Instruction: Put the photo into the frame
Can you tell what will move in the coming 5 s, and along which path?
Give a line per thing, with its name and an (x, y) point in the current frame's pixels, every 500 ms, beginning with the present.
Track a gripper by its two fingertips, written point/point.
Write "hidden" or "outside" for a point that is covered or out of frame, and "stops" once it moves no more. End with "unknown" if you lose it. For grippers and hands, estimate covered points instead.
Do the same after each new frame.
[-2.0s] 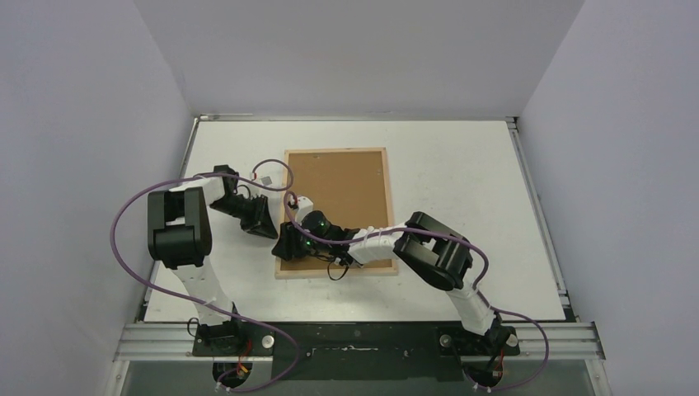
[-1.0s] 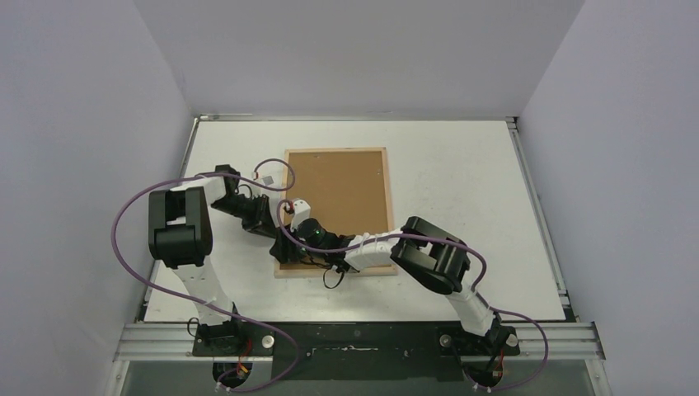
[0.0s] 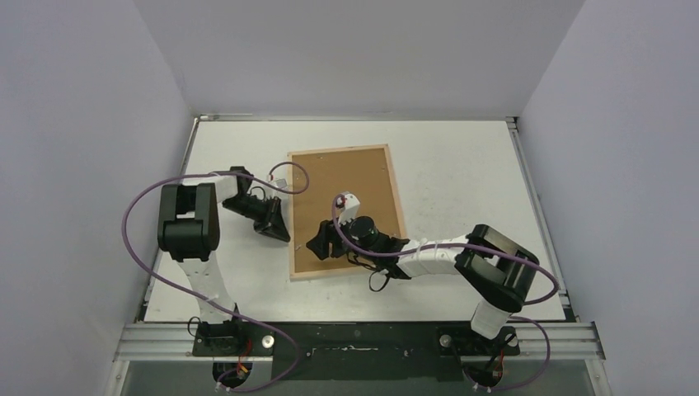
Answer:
wooden picture frame with brown backing: (344, 209) (359, 204) (366, 201) (369, 199) stops
robot's left gripper: (290, 239)/(291, 239) (313, 240)/(314, 240) (323, 237)/(323, 237) (323, 237)/(324, 237) (324, 236)/(324, 236) stops
robot's right gripper: (308, 243)/(323, 236) (320, 246)/(334, 241) (321, 256)/(334, 250) (324, 257)/(337, 252) (321, 251)/(333, 247) (320, 247)/(332, 243) (326, 250)/(338, 246) (321, 245)/(333, 241) stops

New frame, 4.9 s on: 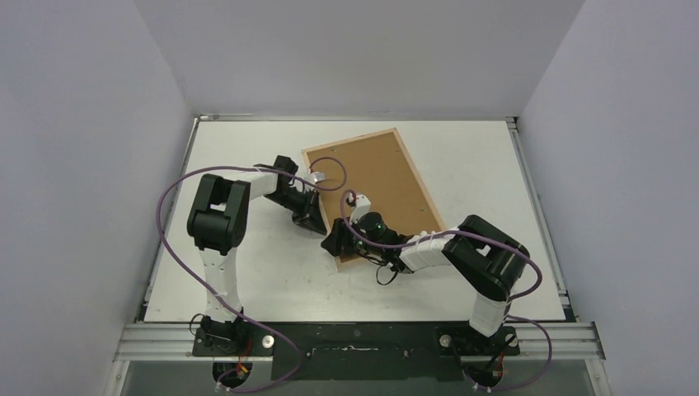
robot's left gripper: (327, 232)/(327, 232) (299, 204)/(308, 200) (234, 180)/(256, 174) (210, 183)/(236, 178) (208, 187)/(235, 181) (212, 189)/(237, 183) (216, 191)/(241, 184) stops
robot's right gripper: (323, 243)/(336, 239) (326, 219)/(341, 214) (310, 205)/(323, 199) (313, 203)/(321, 200) (316, 204)/(320, 202) (321, 226)/(323, 225) (313, 218)/(335, 205) (311, 207)/(327, 200) (314, 203)/(322, 199) stops

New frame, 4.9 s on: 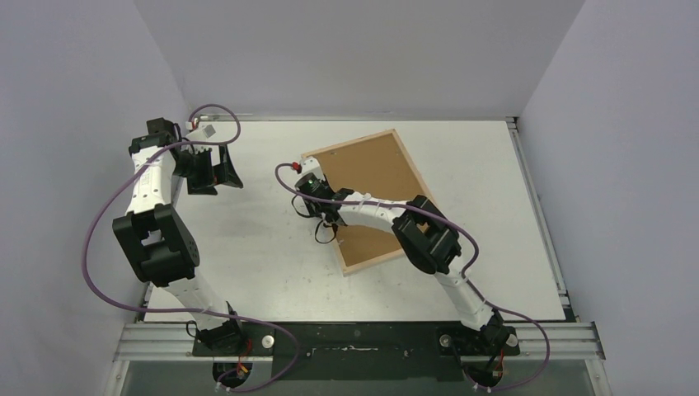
wooden picture frame with brown backing: (374, 198) (362, 210) (357, 213) (352, 216) stops
robot's left gripper: (218, 192)/(242, 185) (222, 196)/(246, 189) (251, 216)/(273, 210) (263, 222)/(270, 220) (269, 227)/(272, 226) stops
robot's right gripper: (315, 202)/(323, 199) (309, 232)/(312, 228) (319, 264)/(321, 258) (312, 242)/(323, 227) (297, 244)/(305, 236) (291, 248)/(298, 241) (283, 252)/(289, 246) (283, 254)/(289, 248) (279, 241)/(285, 235) (283, 249)/(288, 243) (282, 252)/(287, 246)

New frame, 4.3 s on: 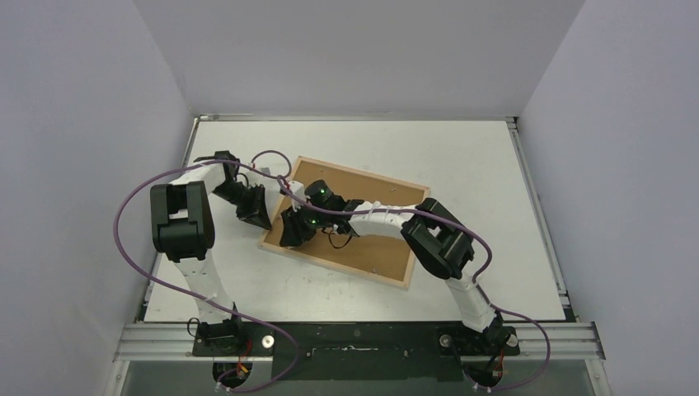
robot's right gripper: (281, 244)/(287, 238) (282, 251)/(288, 245) (284, 254)/(289, 248) (286, 255)/(291, 248) (293, 241)/(301, 235) (295, 250)/(302, 245) (294, 254)/(300, 249) (294, 247)/(301, 242) (290, 253)/(296, 248) stops

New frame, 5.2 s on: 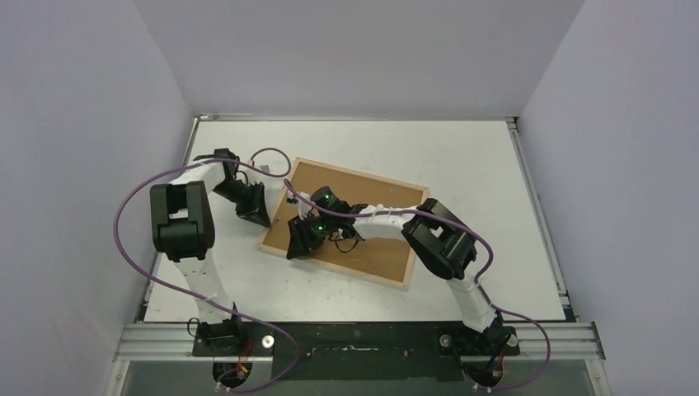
robot's right gripper: (287, 258)/(294, 253) (285, 245)/(295, 240) (273, 217)/(286, 215) (269, 229)/(283, 227) (267, 225)/(281, 223) (264, 223)/(278, 221) (262, 222)/(276, 220) (265, 223)/(283, 220) (275, 217)/(294, 213) (263, 231)/(282, 226) (258, 226)/(277, 222)

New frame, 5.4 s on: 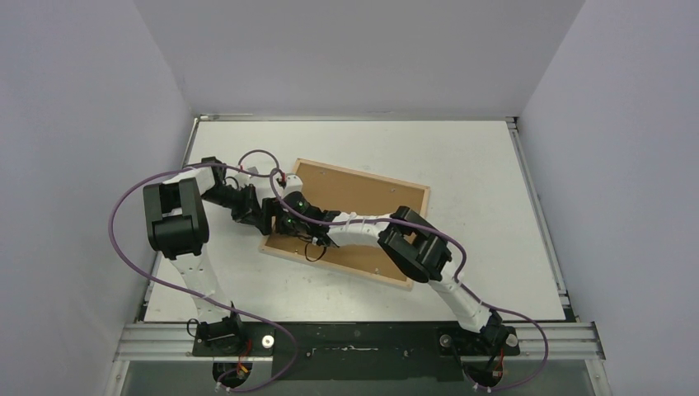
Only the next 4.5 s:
wooden picture frame with brown backing: (349, 220) (349, 220) (349, 220) (349, 220) (349, 220) (348, 218) (347, 207) (350, 204) (337, 211) (333, 213)
robot's left gripper: (269, 224)/(269, 224) (269, 224)/(269, 224) (265, 225)/(272, 222) (241, 166)/(264, 163) (258, 169)/(281, 168) (263, 201)/(275, 201) (276, 219)/(280, 220) (284, 241)/(288, 242) (288, 228)/(304, 236) (223, 153)/(250, 161)
robot's right gripper: (258, 223)/(278, 219) (257, 223)/(277, 219) (289, 206)/(315, 202) (387, 198)/(416, 205) (408, 210)/(435, 221) (398, 201)/(423, 212) (389, 174)/(413, 184) (371, 150)/(395, 158) (354, 151)/(378, 155) (391, 146)/(419, 155)

